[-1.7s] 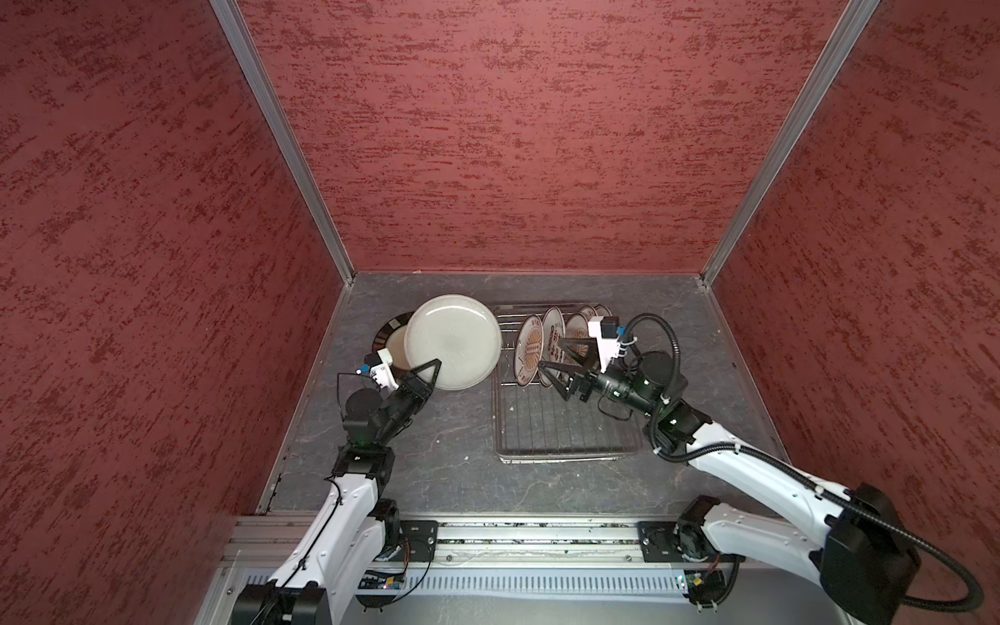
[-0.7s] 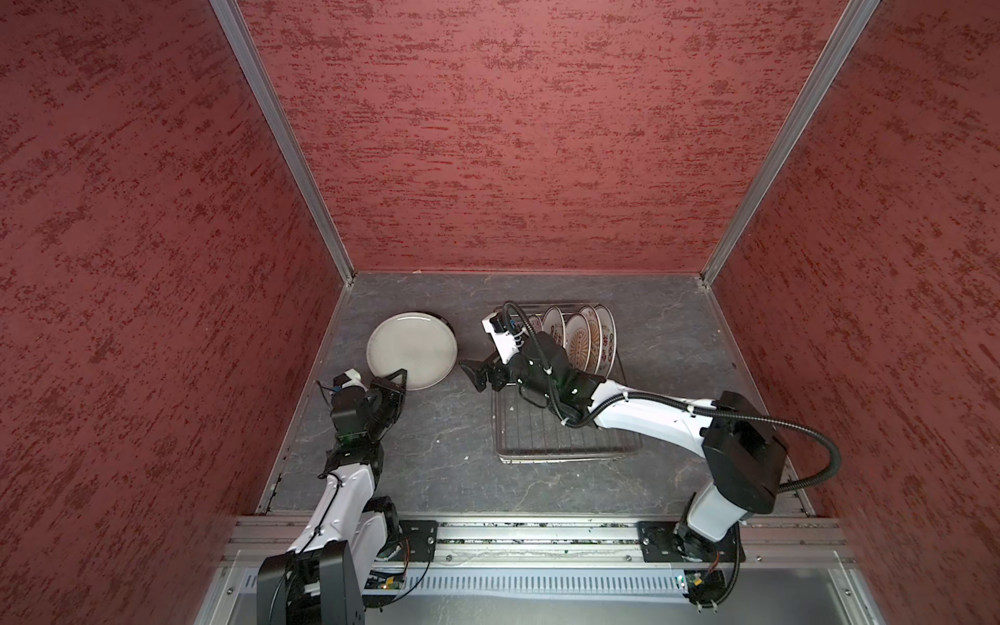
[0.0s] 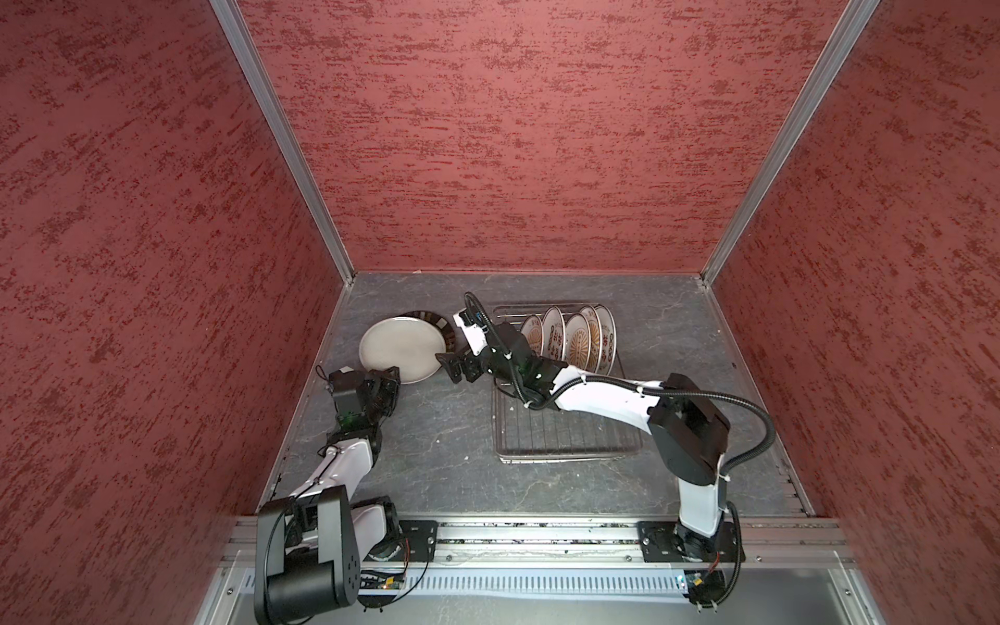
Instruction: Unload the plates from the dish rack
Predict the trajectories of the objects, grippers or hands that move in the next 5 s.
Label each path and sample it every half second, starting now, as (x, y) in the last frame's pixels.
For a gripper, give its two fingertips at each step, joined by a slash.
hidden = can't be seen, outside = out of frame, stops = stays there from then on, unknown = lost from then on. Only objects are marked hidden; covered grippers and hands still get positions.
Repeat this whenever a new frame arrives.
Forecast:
robot's left gripper: (396, 371)/(397, 367) (401, 367)/(402, 363) (399, 359)/(400, 355) (400, 362)/(401, 358) (400, 364)/(402, 358) (399, 370)/(404, 356) (397, 371)/(405, 353) (395, 372)/(404, 354) (395, 374)/(404, 356) (387, 371)/(396, 352) (378, 374)/(395, 344)

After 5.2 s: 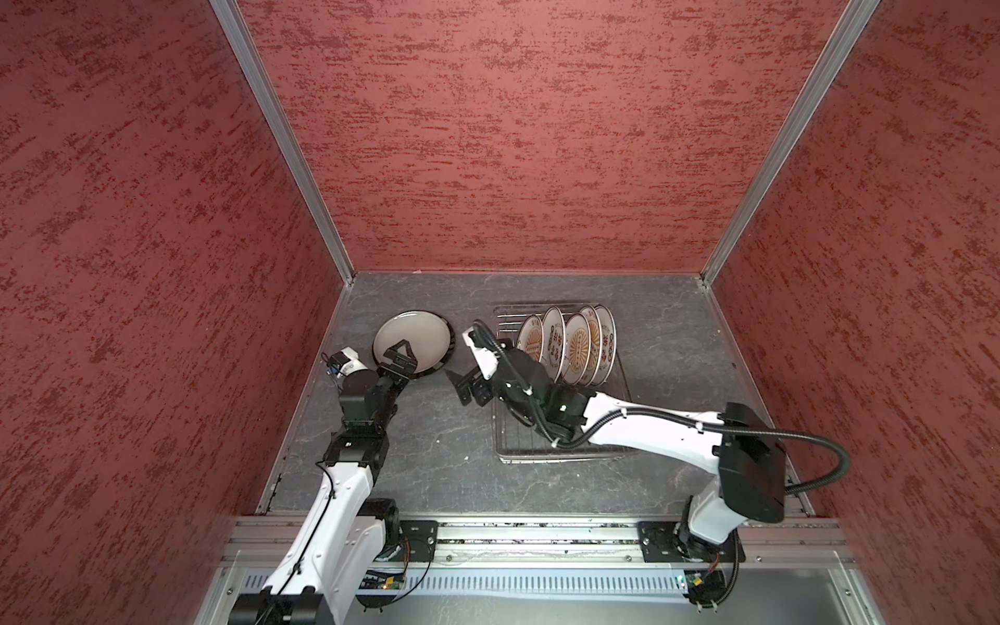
robot's left gripper: (388, 369)/(406, 342) (446, 362)/(469, 354) (502, 373)/(529, 381) (507, 372)/(536, 386) (514, 377)/(542, 395) (522, 375)/(552, 391) (500, 370)/(529, 380) (499, 375)/(527, 383) stops
robot's right gripper: (448, 370)/(483, 343) (512, 365)/(551, 343) (561, 340)/(603, 329) (581, 329)/(621, 326) (583, 329)/(616, 328) (583, 329)/(605, 327) (566, 323)/(585, 322) (558, 327)/(571, 326) (555, 328)/(567, 328) (561, 327)/(569, 326) (564, 324)/(567, 324)

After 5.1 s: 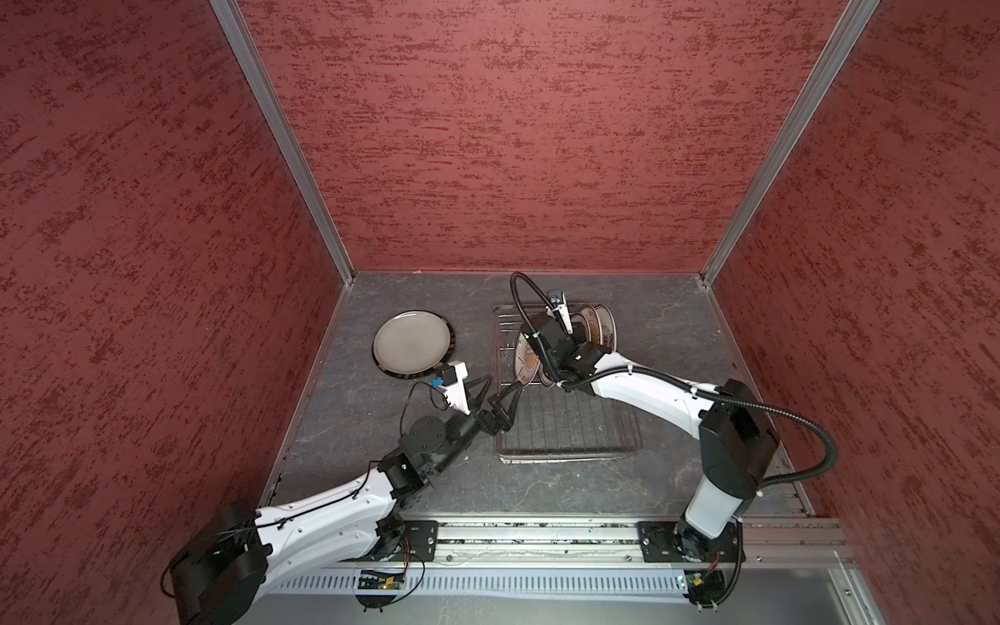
white plate with red lettering: (552, 345) (553, 337) (575, 330) (597, 335) (581, 352) (567, 367) (562, 374) stops
robot's left gripper: (492, 376)/(520, 384) (490, 374)/(518, 382) (491, 375)/(517, 382) (491, 377)/(516, 388) (490, 378)/(515, 393) (502, 383)/(523, 399) (507, 384)/(527, 396) (517, 385)/(525, 389) (525, 384)/(527, 385) stops
robot's right gripper: (564, 324)/(567, 323) (570, 308)/(573, 308) (599, 306)/(603, 306) (626, 324)/(629, 324) (614, 335)/(616, 335) (599, 345)/(601, 344) (595, 348)/(596, 347) stops

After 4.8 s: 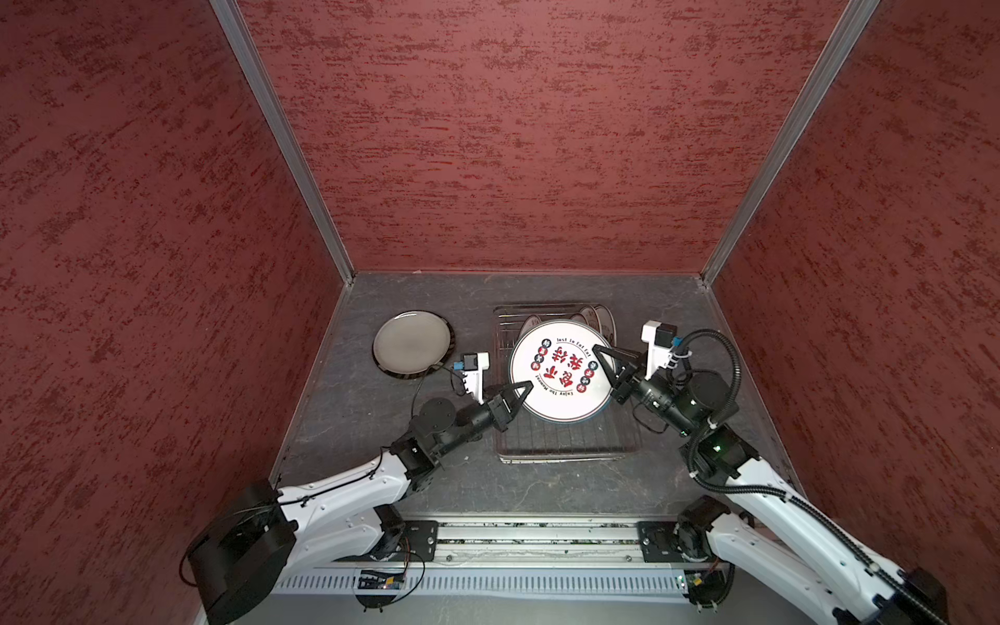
white plate with red lettering: (562, 370) (556, 371) (547, 369) (532, 364) (510, 356) (488, 352) (469, 353) (454, 356) (445, 364) (443, 381) (442, 394)
robot's left gripper: (531, 384)/(532, 385) (530, 387)/(531, 387) (516, 383)/(517, 383) (502, 382)/(503, 382) (482, 375)/(483, 375) (464, 376)/(465, 375) (451, 380)/(452, 379) (435, 383)/(436, 382) (427, 391)/(428, 390) (426, 406)/(427, 405) (424, 421)/(425, 419)
robot's right gripper: (594, 347)/(595, 346) (584, 353)/(591, 347) (571, 357)/(590, 338) (580, 356)/(599, 336) (587, 356)/(607, 335) (563, 359)/(584, 340) (535, 368)/(559, 346) (513, 376)/(539, 352) (497, 375)/(526, 351) (480, 380)/(510, 354) (475, 381)/(505, 356)

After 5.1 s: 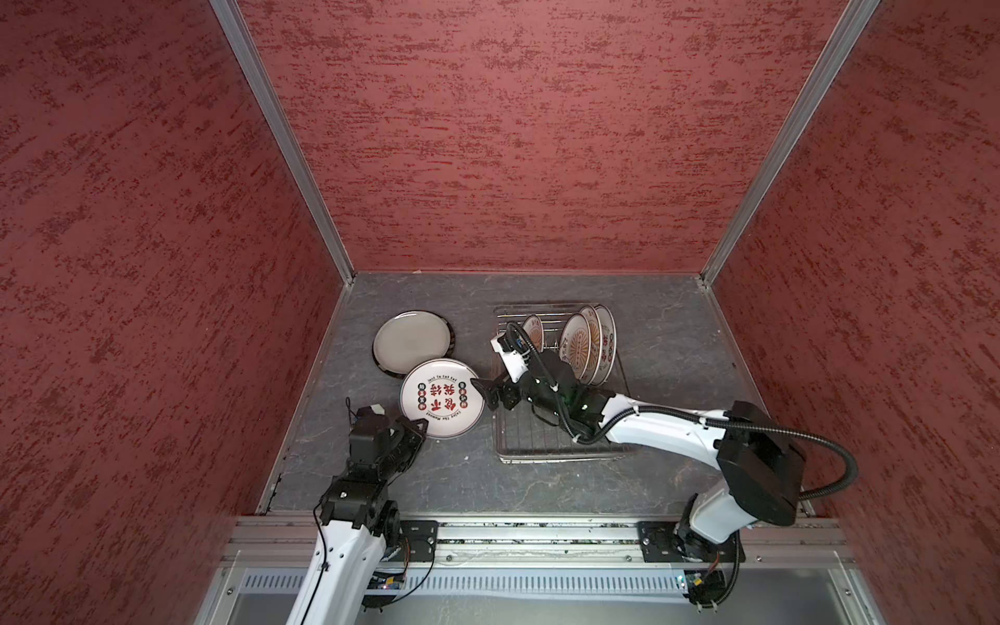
robot's left gripper: (426, 423)/(427, 421) (429, 431)/(430, 429) (430, 433)/(431, 431) (430, 434)/(431, 432) (428, 438)/(434, 423) (426, 443)/(435, 418) (422, 442)/(434, 409) (405, 442)/(422, 408) (401, 419)/(422, 390) (460, 377)/(485, 382) (489, 377)/(508, 394)
robot's right gripper: (472, 381)/(502, 356) (469, 388)/(498, 363) (468, 391)/(496, 365) (467, 406)/(492, 375) (469, 411)/(493, 381) (466, 408)/(491, 377) (472, 397)/(498, 366) (507, 378)/(541, 351) (556, 349)/(596, 334) (586, 335)/(616, 332) (599, 328)/(619, 329)

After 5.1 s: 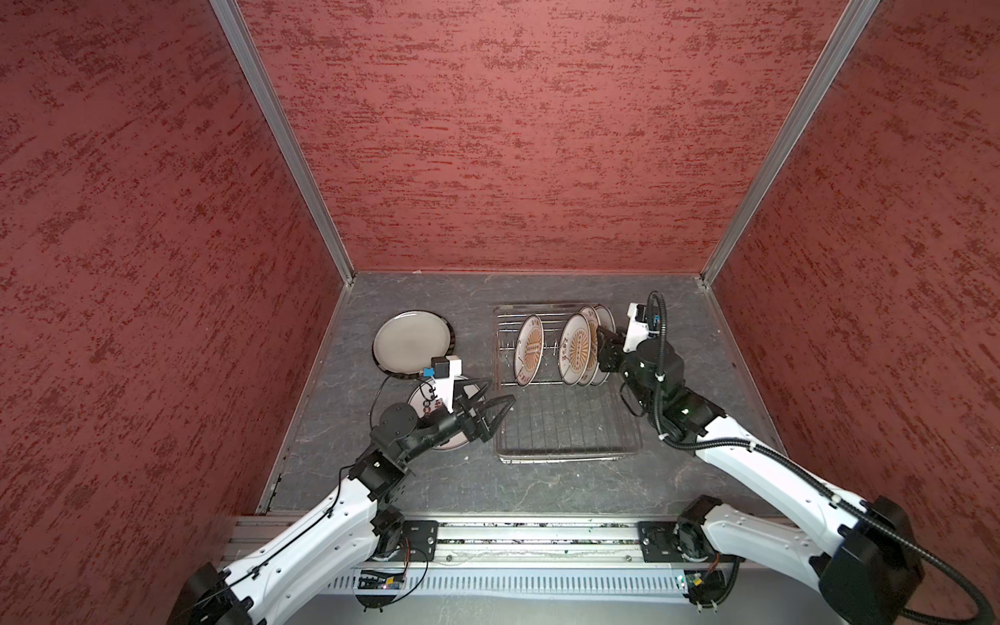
white plate with red lettering: (602, 344) (602, 344) (602, 344) (602, 344) (602, 344) (602, 344) (600, 344) (602, 344) (605, 344) (614, 333) (620, 317)
robot's right gripper: (599, 328)/(617, 329) (602, 330)/(613, 331) (606, 332)/(612, 333) (606, 337)/(610, 337) (608, 332)/(617, 333) (608, 336)/(616, 337) (608, 336)/(616, 337) (615, 337)/(619, 338) (622, 337)/(625, 337) (632, 327)/(635, 328) (648, 313)/(651, 314)

